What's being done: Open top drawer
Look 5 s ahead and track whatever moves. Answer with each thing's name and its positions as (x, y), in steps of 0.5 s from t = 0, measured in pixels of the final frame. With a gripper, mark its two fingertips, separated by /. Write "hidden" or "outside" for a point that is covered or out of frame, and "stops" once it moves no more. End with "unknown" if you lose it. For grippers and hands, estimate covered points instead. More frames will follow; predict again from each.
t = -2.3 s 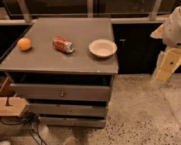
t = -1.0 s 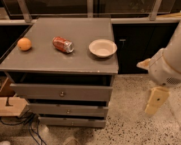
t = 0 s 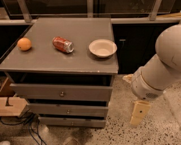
robot gripper with yellow fingers: (123, 78)/(132, 126) (116, 80)/(123, 126) (108, 83)/(113, 127) (102, 84)/(105, 126) (97, 84)/(100, 123) (94, 84)/(97, 120) (93, 83)/(97, 117) (92, 84)/(97, 116) (92, 85)/(98, 118) (92, 86)/(99, 121) (94, 88)/(102, 124)

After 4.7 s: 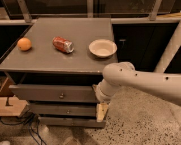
grey wooden drawer with metal knob: (62, 87) (61, 88) (61, 88) (61, 88) (61, 88) (61, 88) (61, 88) (61, 90) stops
robot gripper with yellow fingers: (92, 86)/(99, 121) (97, 89)/(105, 126) (98, 89)/(108, 126) (97, 86)/(106, 122) (96, 82)/(104, 116) (96, 83)/(104, 115) (96, 86)/(104, 117) (98, 89)/(106, 123) (99, 92)/(107, 128) (102, 98)/(113, 141) (100, 96)/(109, 138)

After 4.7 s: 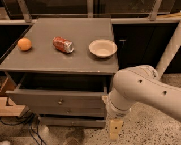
grey wooden drawer with metal knob: (60, 91) (60, 91) (60, 91) (60, 91) (60, 91) (60, 91) (60, 91) (59, 94) (59, 95) stops
robot gripper with yellow fingers: (102, 97)/(113, 141) (99, 95)/(108, 136) (96, 91)/(101, 129) (94, 90)/(98, 126) (91, 88)/(95, 123) (91, 88)/(94, 121) (92, 91)/(96, 124) (96, 96)/(101, 130) (98, 98)/(103, 134) (96, 98)/(102, 134) (94, 100)/(100, 135)

